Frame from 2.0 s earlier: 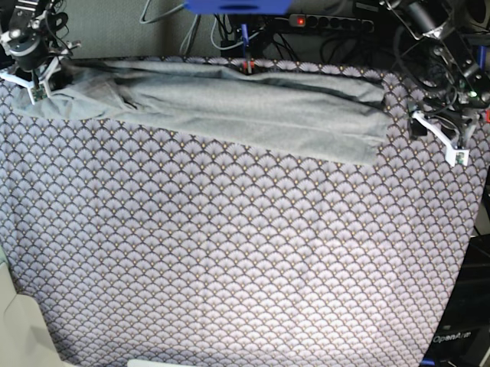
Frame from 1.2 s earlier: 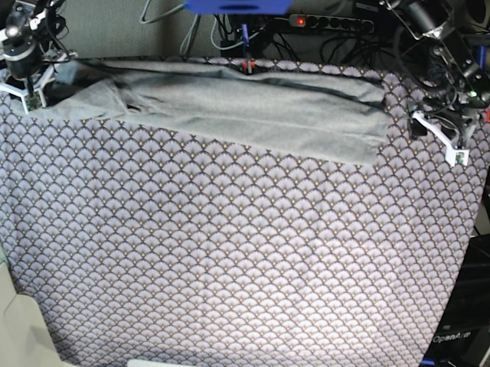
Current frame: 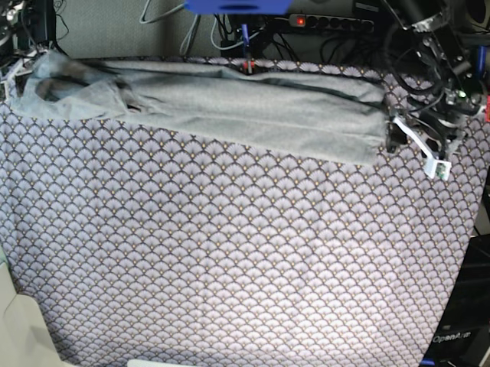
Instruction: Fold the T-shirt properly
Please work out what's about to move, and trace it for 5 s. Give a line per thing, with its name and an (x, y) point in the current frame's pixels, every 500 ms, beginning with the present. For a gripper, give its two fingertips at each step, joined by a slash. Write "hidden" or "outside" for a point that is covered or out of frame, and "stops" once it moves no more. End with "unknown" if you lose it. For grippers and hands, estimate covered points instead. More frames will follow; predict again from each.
robot's left gripper: (419, 156)/(388, 150) (409, 156)/(378, 148) (408, 152)/(377, 144) (388, 150)/(357, 142) (374, 138)/(344, 129) (367, 140)/(337, 134) (350, 135)/(346, 134) (350, 134)/(347, 133) (351, 134)/(347, 133) (352, 134)/(348, 134) (356, 138)/(352, 137)
robot's right gripper: (21, 93)/outside (17, 91)/outside (38, 98)/(16, 102) (38, 96)/(16, 101) (38, 96)/(16, 101) (38, 98)/(16, 102) (43, 106)/(20, 109) (75, 98)/(53, 103) (77, 103)/(76, 104) (73, 95)/(72, 96) (74, 96)/(73, 96)

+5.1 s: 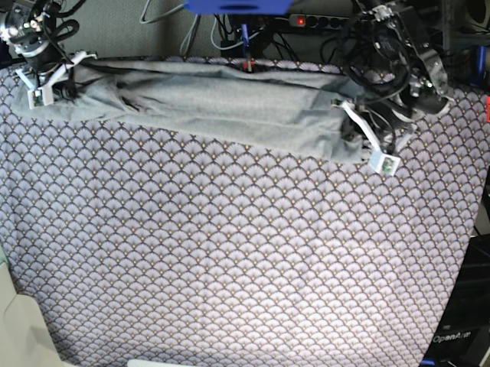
grey T-shirt: (213, 106) (186, 106) (167, 106) (152, 102) (144, 99) (142, 98) stops
robot's left gripper: (348, 137)/(344, 136) (285, 144)/(281, 141) (221, 153)/(218, 150) (180, 146)/(178, 141) (145, 121)/(144, 116) (136, 125)/(135, 121) (129, 127)/(125, 124) (127, 118)/(124, 116) (128, 126)/(107, 108) (186, 169)/(161, 155) (282, 170)/(257, 162)
robot's right gripper: (74, 96)/(73, 96) (75, 96)/(73, 96) (73, 96)/(72, 97) (73, 96)/(71, 96) (73, 96)/(72, 96) (72, 96)/(71, 97) (71, 97)/(70, 98) (71, 98)/(69, 98) (71, 98)/(69, 98) (62, 105)/(60, 105) (27, 113)/(25, 113)

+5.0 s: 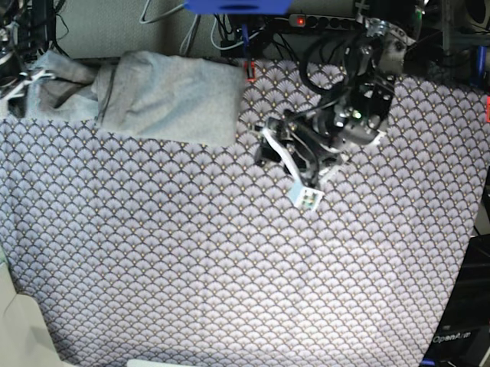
grey T-shirt: (141, 96) (141, 96) (141, 96) (141, 96) (141, 96) (141, 96) (141, 96) (141, 96) (141, 97) (143, 100) (152, 104)
robot's left gripper: (282, 170)/(257, 162) (279, 163)/(255, 154) (279, 162)/(255, 153) (279, 162)/(255, 153) (279, 163)/(255, 153) (280, 165)/(255, 156) (280, 165)/(256, 155) (280, 165)/(255, 155) (280, 164)/(256, 155) (280, 164)/(256, 155) (301, 174)/(276, 167)
robot's right gripper: (27, 113)/(25, 113) (13, 95)/(12, 95) (0, 102)/outside outside outside (37, 94)/(17, 95) (32, 96)/(14, 95) (47, 89)/(30, 88) (60, 95)/(43, 95) (51, 108)/(49, 108) (70, 123)/(67, 124)

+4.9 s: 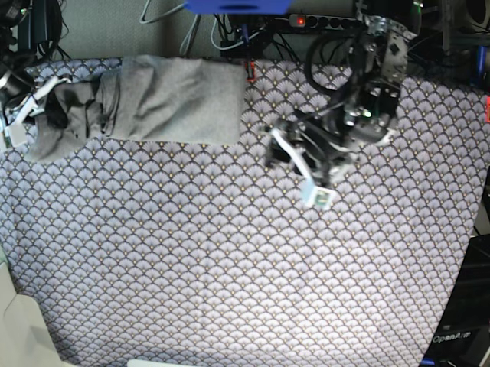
grey T-shirt: (147, 105) (170, 101) (186, 102) (189, 100) (189, 101) (185, 100) (185, 99) (186, 99) stops
robot's left gripper: (291, 170)/(267, 163) (315, 176)/(290, 171) (328, 169)/(303, 164) (327, 168)/(302, 163) (327, 163)/(302, 158) (327, 163)/(302, 158) (327, 161)/(302, 157) (327, 169)/(302, 165) (327, 170)/(302, 165) (326, 163)/(302, 158) (306, 184)/(282, 177)
robot's right gripper: (64, 126)/(61, 127) (121, 111)/(119, 113) (178, 116)/(176, 118) (209, 108)/(206, 112) (217, 101)/(208, 113) (241, 101)/(233, 114) (200, 130)/(191, 144) (113, 142)/(112, 143) (125, 105)/(123, 106) (166, 104)/(165, 105) (150, 105)/(148, 106)

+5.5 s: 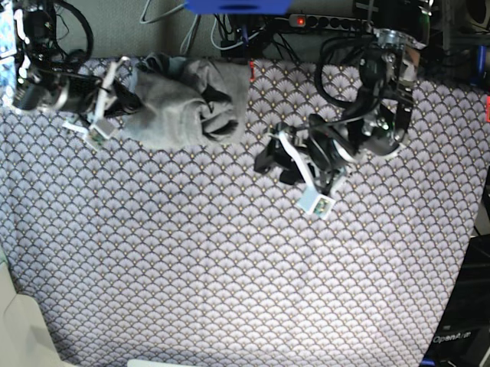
grey T-shirt: (187, 102) (187, 102) (187, 102) (191, 108) (204, 136) (230, 171) (241, 184) (241, 183) stops
robot's left gripper: (278, 178)/(256, 167) (287, 156)/(266, 147) (261, 138)/(241, 128) (241, 143)/(221, 135) (222, 164)/(219, 163) (270, 217)/(267, 216) (292, 210)/(289, 209) (302, 200)/(281, 197) (307, 183)/(271, 177) (327, 171)/(292, 170) (303, 178)/(294, 179)
robot's right gripper: (139, 106)/(138, 107) (119, 105)/(118, 106) (124, 91)/(123, 92) (150, 86)/(149, 87) (167, 96)/(166, 97) (177, 71)/(176, 72) (174, 81)/(173, 82) (159, 123)/(158, 124) (151, 156)/(150, 158) (164, 176)/(163, 177) (181, 163)/(180, 164)

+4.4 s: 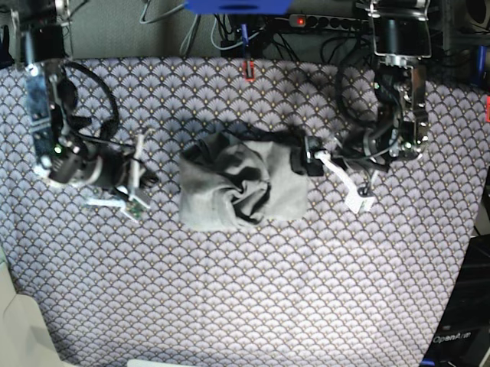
robot's left gripper: (328, 169)/(293, 168) (302, 177)/(292, 177) (309, 201)/(300, 200) (287, 207)/(266, 210) (261, 208)/(240, 212) (256, 207)/(243, 211) (240, 200)/(239, 201) (254, 216)/(252, 217) (325, 209)/(323, 209) (322, 208)/(320, 209) (304, 194)/(302, 194)
robot's right gripper: (156, 179)/(155, 180) (183, 166)/(182, 167) (149, 165)/(148, 166) (142, 157)/(138, 161) (145, 158)/(141, 162) (146, 158)/(142, 163) (151, 158)/(147, 163) (153, 157)/(149, 161) (155, 156)/(151, 161) (155, 190)/(150, 196) (206, 189)/(201, 196)

